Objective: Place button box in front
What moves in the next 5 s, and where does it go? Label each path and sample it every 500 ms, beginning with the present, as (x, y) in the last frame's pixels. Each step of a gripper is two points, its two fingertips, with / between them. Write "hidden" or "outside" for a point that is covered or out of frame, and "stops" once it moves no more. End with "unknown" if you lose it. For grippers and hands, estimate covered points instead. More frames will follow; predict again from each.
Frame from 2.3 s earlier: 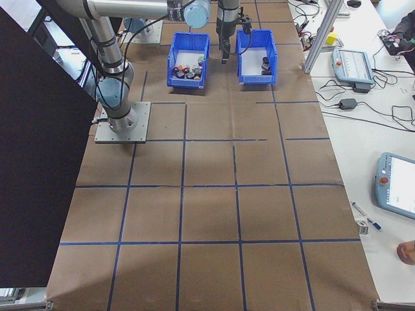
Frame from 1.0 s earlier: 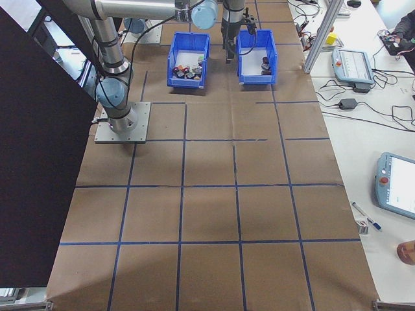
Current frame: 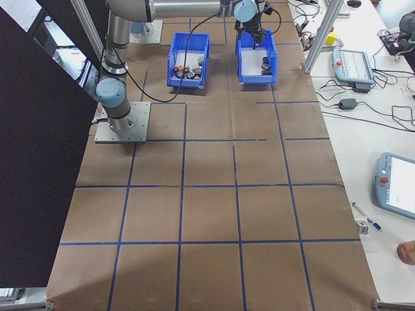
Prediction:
blue bin with coloured buttons: (189, 60) (189, 60) (189, 60) (189, 60) (189, 60) (189, 60) (190, 59) (194, 55) (215, 40) (231, 44) (248, 48)
blue bin with dark cylinders: (256, 56) (256, 56) (256, 56) (256, 56) (256, 56) (256, 56) (263, 57) (275, 60) (276, 76) (261, 91) (245, 105)
robot's left gripper: outside outside/(198, 1) (169, 13)/(183, 17) (160, 26)/(176, 29) (159, 40)/(174, 43) (167, 51)/(174, 52) (174, 55)/(174, 55) (180, 50)/(180, 50) (200, 35)/(200, 35) (223, 31)/(223, 31) (236, 42)/(236, 42)
robot's right gripper: (240, 40)/(254, 49) (239, 33)/(255, 37) (231, 31)/(247, 32) (231, 38)/(246, 39) (233, 48)/(242, 49) (238, 51)/(239, 51) (245, 47)/(246, 47) (256, 53)/(257, 53) (255, 68)/(256, 68) (240, 85)/(240, 85) (221, 98)/(222, 98)

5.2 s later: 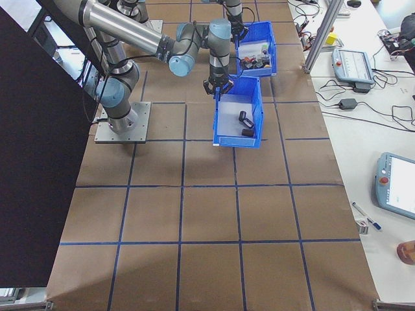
blue bin with coloured buttons: (255, 49) (257, 53) (257, 57) (257, 59) stops
blue bin with dark cylinders: (238, 111) (238, 112) (235, 112) (227, 111) (219, 108) (211, 101) (207, 91) (204, 79) (202, 71) stops
robot's left gripper: (238, 48)/(238, 48) (237, 54)/(239, 54) (234, 53)/(248, 51) (235, 48)/(250, 45) (224, 16)/(240, 17) outside outside outside stops
robot's right gripper: (217, 101)/(218, 101) (216, 102)/(217, 102) (215, 102)/(216, 102) (211, 101)/(212, 101) (198, 100)/(199, 100) (191, 93)/(192, 93) (187, 79)/(188, 79) (184, 68)/(185, 68) (185, 64)/(186, 64) (184, 65)/(188, 65) (179, 61)/(195, 60)

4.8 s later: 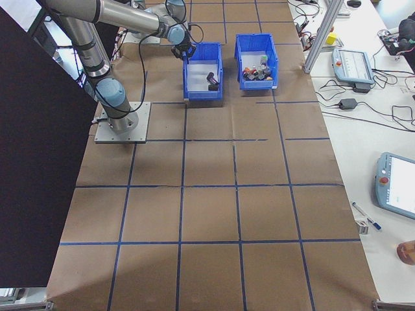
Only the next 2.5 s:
robot's right gripper: (179, 63)/(194, 62) (181, 54)/(197, 52) (191, 49)/(207, 49) (209, 53)/(221, 62) (222, 49)/(225, 62) (226, 52)/(225, 65)

